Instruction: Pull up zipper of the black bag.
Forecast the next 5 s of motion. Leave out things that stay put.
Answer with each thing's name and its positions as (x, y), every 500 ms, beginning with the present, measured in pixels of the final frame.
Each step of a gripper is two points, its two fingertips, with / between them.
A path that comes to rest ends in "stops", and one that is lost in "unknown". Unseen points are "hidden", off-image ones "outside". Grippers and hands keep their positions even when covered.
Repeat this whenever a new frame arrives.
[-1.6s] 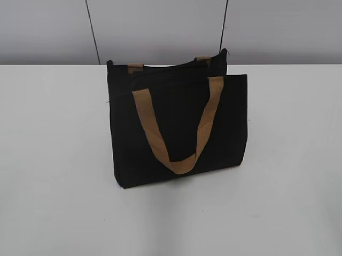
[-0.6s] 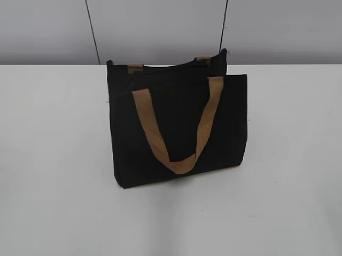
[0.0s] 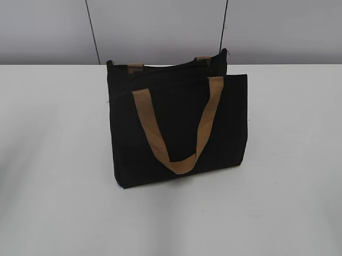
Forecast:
metal zipper pull: hidden hidden hidden hidden hidden hidden hidden hidden (105, 92) (112, 65) (127, 73)
robot's left gripper: outside (8, 32)/(22, 32) (40, 43)/(53, 44) (58, 61)/(70, 62) (81, 117)/(92, 120) (108, 132)/(123, 142) (118, 128)/(129, 136) (123, 130)/(124, 131) (114, 112)/(115, 112) (101, 71)/(101, 72) (96, 56)/(97, 56)

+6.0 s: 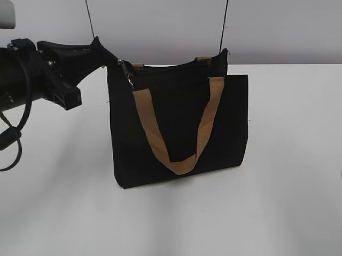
metal zipper pull: (127, 74) (127, 74) (127, 74) (126, 74) (126, 74) (125, 71) (124, 68) (125, 66) (140, 74) (179, 72) (210, 66)
robot's left gripper: (102, 53)/(102, 54) (102, 54)/(103, 54) (102, 54)/(103, 54) (102, 55)/(103, 55) (102, 55)/(103, 55) (102, 55)/(103, 55) (101, 58)/(102, 59) (94, 78)/(94, 78) (78, 100)/(79, 100) (72, 109)/(72, 109) (71, 109)/(72, 109)
robot's right gripper: outside (255, 182)/(266, 160) (194, 120)/(203, 102) (139, 83)/(150, 69) (124, 86)/(134, 74) (128, 85)/(134, 77) (130, 79)/(130, 79) (132, 71)/(132, 71) (159, 78)/(159, 78) (193, 71)/(193, 71) (238, 66)/(238, 66)

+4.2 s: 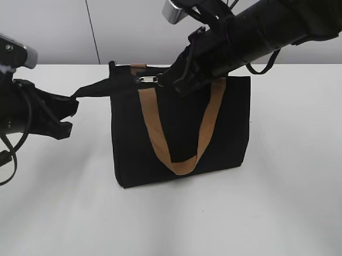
metal zipper pull: (150, 80) (199, 67) (211, 67) (213, 70) stops
robot's left gripper: (75, 105)/(76, 105) (71, 109)/(72, 109) (71, 109)/(72, 109) (49, 114)/(71, 116) (5, 128)/(34, 125) outside outside outside stops
robot's right gripper: (167, 82)/(167, 82) (213, 65)/(213, 65) (237, 67)/(237, 67) (222, 64)/(237, 58) (238, 83)/(255, 74) (279, 98)/(299, 85) outside outside stops

